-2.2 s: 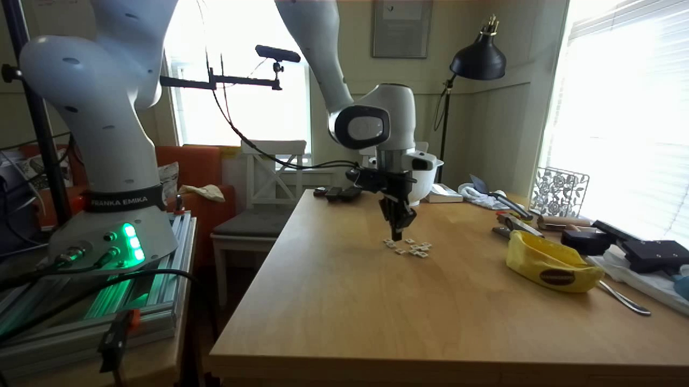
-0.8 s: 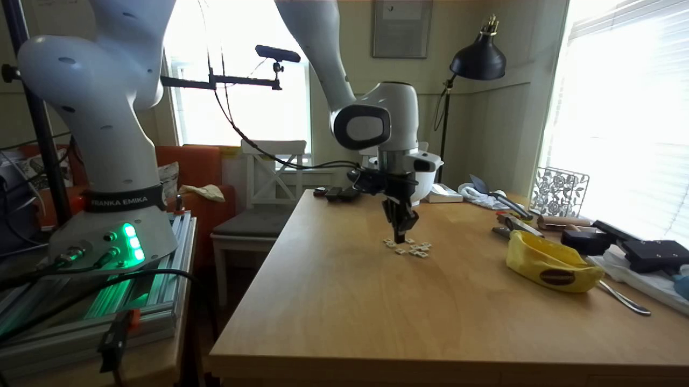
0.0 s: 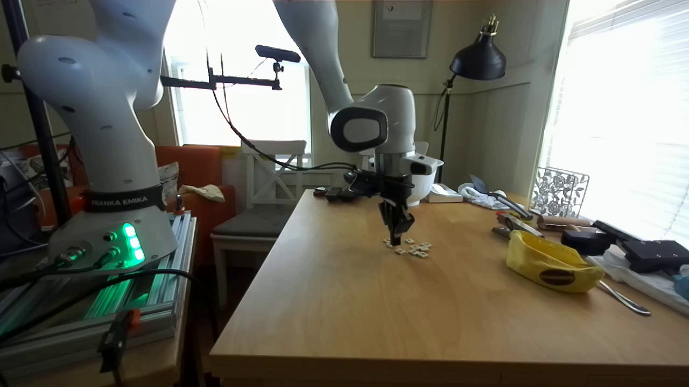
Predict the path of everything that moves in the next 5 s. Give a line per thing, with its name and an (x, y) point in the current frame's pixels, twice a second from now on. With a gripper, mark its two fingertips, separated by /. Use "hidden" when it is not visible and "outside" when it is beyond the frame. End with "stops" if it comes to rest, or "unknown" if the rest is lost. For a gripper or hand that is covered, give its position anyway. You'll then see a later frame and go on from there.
small cream letter tile: (399, 252) (399, 252) (403, 253) (407, 256) (413, 261) stops
gripper: (396, 244)/(396, 244) (397, 245)/(396, 244) (398, 249)/(398, 249) (407, 253)/(407, 252) (414, 260)/(414, 260) (419, 254)/(418, 254) (419, 236)/(418, 236) (415, 237)/(415, 237) (417, 246)/(417, 246) (418, 250)/(417, 250) (417, 252)/(417, 252)

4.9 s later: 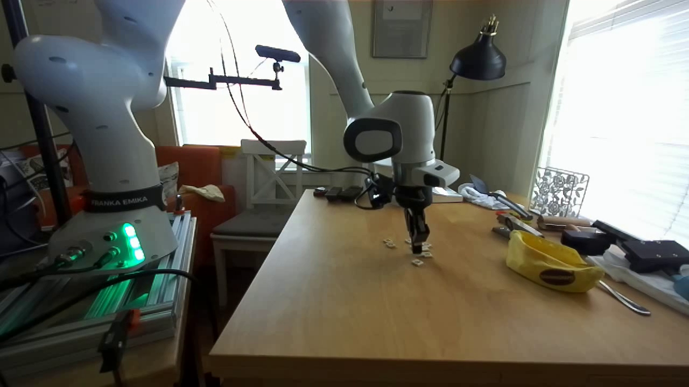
small cream letter tile: (418, 254) (416, 255) (413, 255) (408, 256) (405, 255) (402, 254) (399, 254) stops
gripper: (417, 252)/(417, 252) (416, 252)/(416, 252) (414, 252)/(413, 252) (407, 253)/(406, 253) (402, 253)/(402, 253) (401, 253)/(401, 253) (399, 251)/(398, 251) (397, 250)/(397, 250) (397, 250)/(396, 250) stops

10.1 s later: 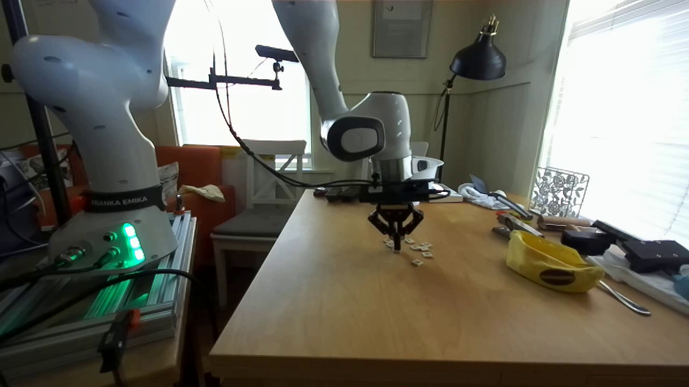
gripper: (398, 248)/(398, 248) (396, 247)/(396, 247) (393, 247)/(393, 247) (396, 242)/(396, 242) (401, 241)/(401, 241) (406, 236)/(406, 236) (414, 234)/(414, 234) (417, 243)/(417, 243) (417, 247)/(417, 247) (416, 250)/(416, 250) (410, 251)/(410, 251)

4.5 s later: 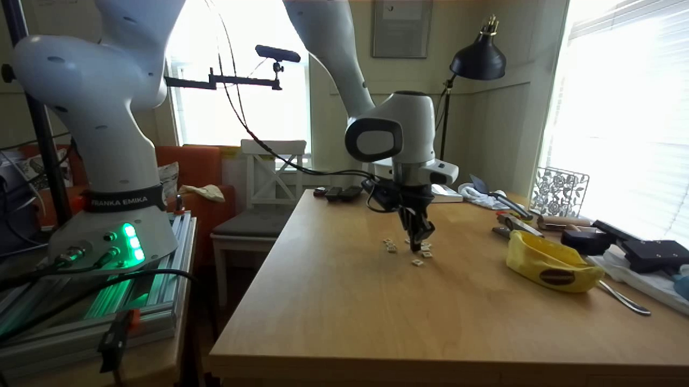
small cream letter tile: (415, 252) (408, 253) (400, 255) (397, 255) stops
gripper: (416, 250)/(416, 250) (409, 252)/(409, 251) (401, 254)/(401, 253) (397, 254)/(397, 254) stops

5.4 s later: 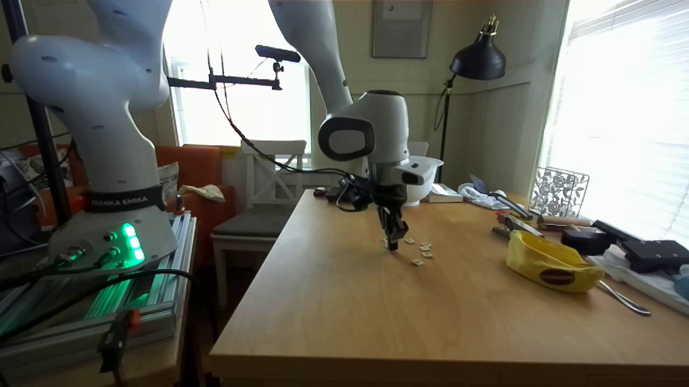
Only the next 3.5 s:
gripper: (393, 249)/(393, 249) (392, 246)/(392, 246) (398, 240)/(394, 235) (400, 233)/(388, 220) (403, 227)/(388, 212) (402, 221)/(386, 208) (400, 215)/(386, 202) (398, 212)/(385, 199)

